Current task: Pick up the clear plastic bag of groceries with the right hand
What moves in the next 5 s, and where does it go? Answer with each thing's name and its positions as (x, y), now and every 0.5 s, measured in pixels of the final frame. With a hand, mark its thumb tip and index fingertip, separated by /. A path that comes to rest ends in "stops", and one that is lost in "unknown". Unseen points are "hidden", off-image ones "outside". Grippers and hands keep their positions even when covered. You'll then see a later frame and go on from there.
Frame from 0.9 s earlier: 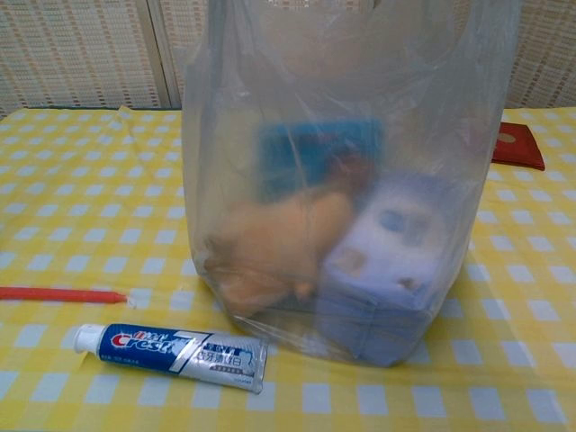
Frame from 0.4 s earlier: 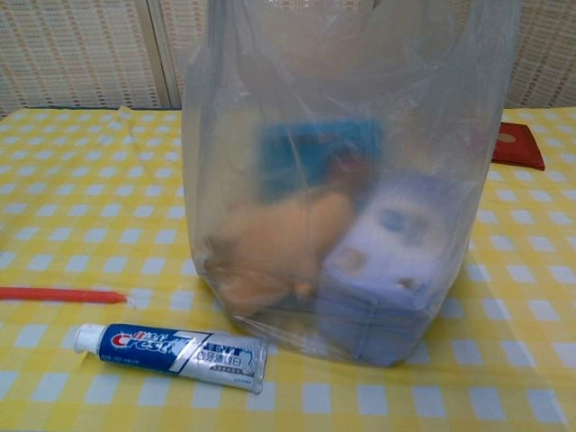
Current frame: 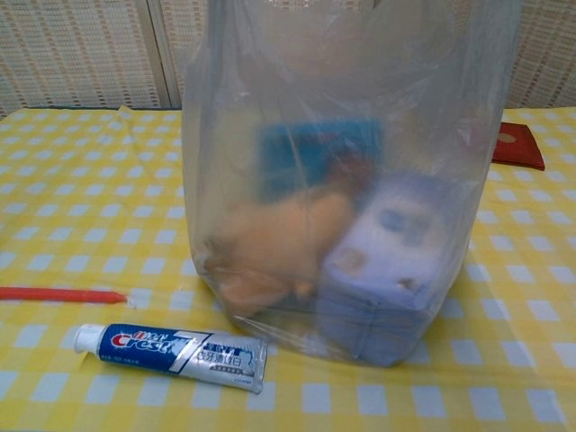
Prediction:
clear plastic bag of groceries: (338, 180) (338, 180) (338, 180) (338, 180) (337, 185) (332, 190) (326, 197) (315, 194) (299, 182) (216, 166) (352, 142)
Crest toothpaste tube: (175, 355) (175, 355) (175, 355) (175, 355) (175, 355) (175, 355) (175, 355) (175, 355) (175, 355) (122, 373) (124, 372)
black five-fingered robot hand: outside outside (563, 0)/(455, 0) (509, 0)/(395, 0) (452, 34)/(339, 0) (347, 78)/(273, 0) (252, 97)/(196, 0) (203, 66)/(162, 0) outside outside outside

